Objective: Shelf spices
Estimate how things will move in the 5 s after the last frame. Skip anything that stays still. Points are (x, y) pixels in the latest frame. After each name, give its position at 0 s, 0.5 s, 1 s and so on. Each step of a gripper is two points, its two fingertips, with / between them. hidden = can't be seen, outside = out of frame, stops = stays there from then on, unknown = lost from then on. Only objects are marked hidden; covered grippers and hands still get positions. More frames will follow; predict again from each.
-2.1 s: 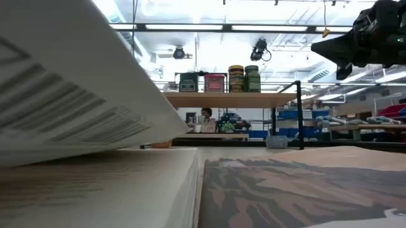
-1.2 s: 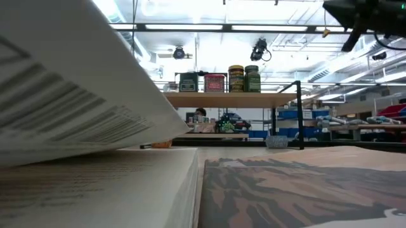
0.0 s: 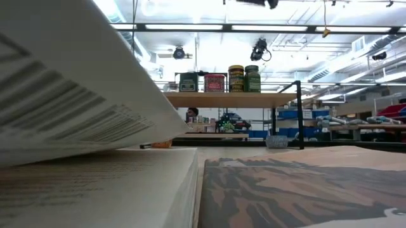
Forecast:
green-lidded oregano jar: (252, 80) (252, 80) (252, 80) (252, 80) (252, 80) (252, 80) (252, 80) (252, 80) (252, 80) (252, 80) (254, 72)
robot's left gripper: (112, 69)/(113, 69) (113, 60)/(113, 60) (100, 11)/(100, 11) outside outside outside outside outside outside stops
robot's right gripper: (237, 3)/(237, 3) (257, 41)/(257, 41) (257, 51)/(257, 51) (254, 34)/(254, 34) (252, 29)/(252, 29) (253, 40)/(253, 39) (254, 46)/(254, 45) (250, 56)/(254, 56) (249, 70)/(252, 69) (249, 75)/(250, 77) (252, 76)/(252, 77)

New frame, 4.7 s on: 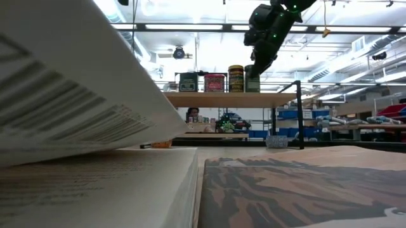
green-lidded oregano jar: (252, 80) (254, 67) (256, 54) (258, 55) (257, 102) (254, 104) (251, 125) stops
robot's left gripper: outside outside outside outside outside outside outside outside outside (166, 21)/(166, 21) (175, 34)/(175, 34)
robot's right gripper: (251, 77)/(252, 78) (255, 75)/(255, 76) (265, 30)/(262, 37) (253, 44)/(251, 53) (260, 95)/(260, 100) (257, 93)/(257, 99) (252, 118)/(251, 119) (249, 110)/(248, 114) (231, 62)/(229, 65) (240, 45)/(241, 45) (240, 49)/(240, 49)

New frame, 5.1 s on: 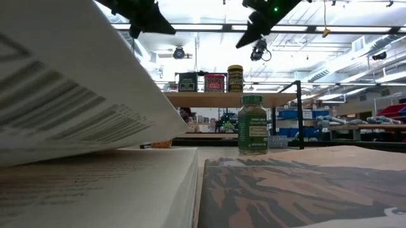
yellow-lidded seasoning jar: (236, 80) (236, 80) (235, 80) (234, 80) (236, 70) (242, 45) (245, 23) (240, 16) (235, 9) (219, 46) (202, 93)
robot's left gripper: (175, 30)/(176, 30) (176, 29)/(176, 29) (176, 30)/(176, 30) (176, 29)/(176, 29) (176, 29)/(176, 29) (176, 28)/(176, 28) (164, 9)/(165, 9) outside stops
robot's right gripper: (235, 45)/(236, 44) (229, 53)/(234, 53) (229, 69)/(233, 70) (231, 75)/(234, 76) (231, 71)/(233, 73) (240, 38)/(243, 42) (246, 11)/(247, 17) outside/(238, 4) outside/(235, 0) (235, 12)/(234, 26) (200, 82)/(203, 87)

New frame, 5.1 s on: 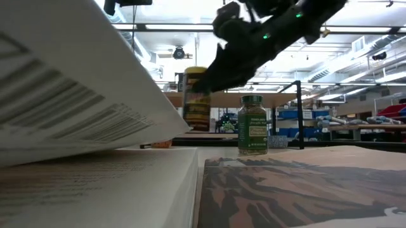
yellow-lidded seasoning jar: (197, 99) (189, 121) stops
robot's left gripper: (152, 1)/(152, 1) (152, 2)/(152, 2) (152, 1)/(152, 1) (151, 4)/(154, 0) (163, 25)/(168, 22) (169, 35)/(174, 33) (162, 36)/(173, 36) (160, 39)/(172, 38) (158, 41)/(170, 40) (158, 41)/(171, 40) (161, 37)/(174, 34)
robot's right gripper: (194, 89)/(197, 92) (186, 110)/(191, 111) (170, 86)/(178, 89) (174, 45)/(180, 43) (208, 3)/(212, 0) outside (240, 23)/(243, 19) (233, 47)/(234, 46) (233, 38)/(238, 37) (225, 61)/(229, 61) (223, 61)/(224, 66)

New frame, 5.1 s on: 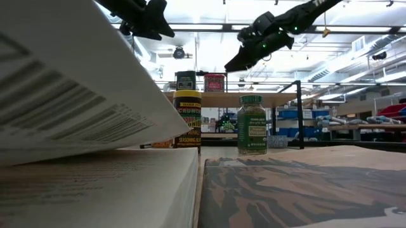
red paprika tin: (214, 84) (214, 84) (214, 84) (212, 83) (221, 72) (211, 36) (187, 79) (174, 108) (171, 109) (170, 112) (172, 119)
robot's left gripper: (161, 37)/(174, 34) (162, 37)/(175, 33) (163, 34)/(176, 29) (163, 34)/(176, 29) (161, 38)/(174, 34) (159, 40)/(172, 37) (153, 25)/(166, 20) (149, 26)/(162, 21) stops
robot's right gripper: (224, 66)/(225, 70) (219, 75)/(218, 81) (213, 76)/(213, 79) (211, 78)/(212, 81) (220, 58)/(220, 63) (210, 22)/(208, 30) (184, 65)/(185, 70) (171, 96)/(173, 98) (166, 94)/(169, 98) (167, 98)/(170, 101) (172, 108)/(177, 111)

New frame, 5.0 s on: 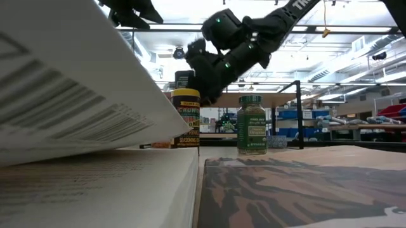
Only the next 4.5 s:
red paprika tin: (172, 119) (171, 129) (167, 130) stops
dark green spice tin: (185, 82) (185, 82) (185, 82) (185, 82) (185, 82) (185, 82) (186, 81) (192, 74) (206, 69) (215, 77)
robot's left gripper: (150, 26)/(163, 21) (150, 26)/(162, 21) (150, 27)/(163, 22) (165, 44)/(176, 41) (178, 54)/(186, 56) (183, 69)/(186, 73) (185, 75)/(188, 78) (189, 74)/(191, 74) (209, 46)/(210, 45) (226, 85)/(227, 85)
robot's right gripper: (172, 108)/(177, 111) (175, 115)/(181, 118) (171, 86)/(178, 94) outside outside outside outside outside outside outside

